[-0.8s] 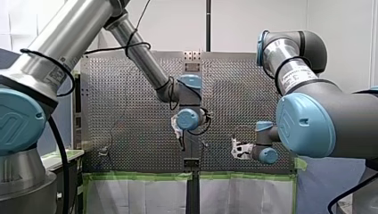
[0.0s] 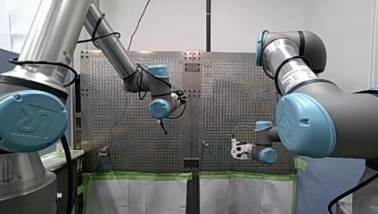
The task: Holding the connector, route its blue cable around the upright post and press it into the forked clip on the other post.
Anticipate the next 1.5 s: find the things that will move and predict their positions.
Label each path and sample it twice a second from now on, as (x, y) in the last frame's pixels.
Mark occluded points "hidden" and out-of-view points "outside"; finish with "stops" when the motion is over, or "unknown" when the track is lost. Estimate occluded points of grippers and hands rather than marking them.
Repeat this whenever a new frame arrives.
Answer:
thin blue cable with connector: (190, 132) (186, 135) (184, 137) (182, 141)
robot's left gripper: (182, 96) (174, 100) (167, 111) (158, 124)
robot's right gripper: (239, 147) (240, 147) (247, 147) (250, 136)

